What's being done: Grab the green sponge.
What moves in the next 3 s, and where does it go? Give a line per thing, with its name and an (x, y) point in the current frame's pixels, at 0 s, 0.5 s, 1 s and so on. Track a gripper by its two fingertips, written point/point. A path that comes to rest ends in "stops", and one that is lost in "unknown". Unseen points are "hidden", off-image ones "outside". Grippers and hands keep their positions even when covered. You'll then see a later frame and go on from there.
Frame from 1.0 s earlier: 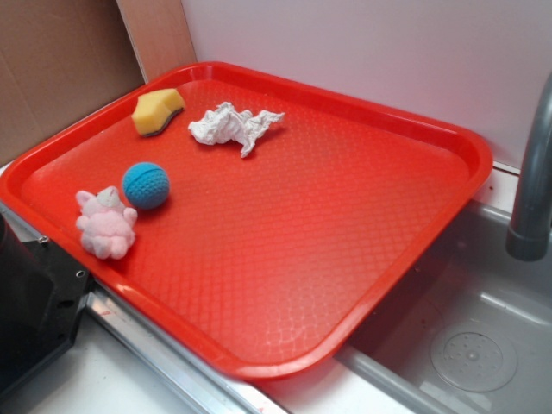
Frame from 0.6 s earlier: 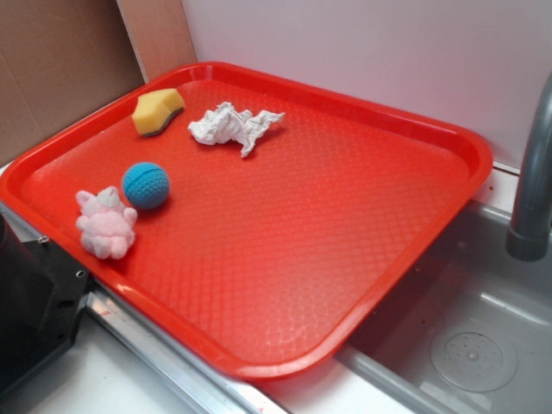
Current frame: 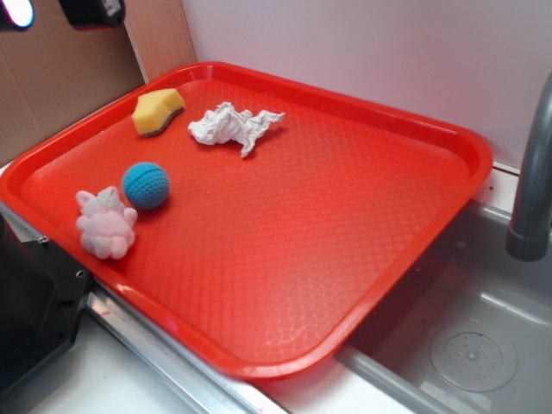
yellow sponge with dark green scrub pad: (158, 112) (158, 112) (158, 112) (158, 112) (156, 110) (141, 78) (159, 47)
robot's right gripper: (26, 28)/(98, 27) (66, 62)/(136, 50) (95, 97)/(155, 87) (136, 122)/(188, 114) (150, 123)/(184, 119) (144, 93)/(177, 89) (174, 61)/(213, 58)

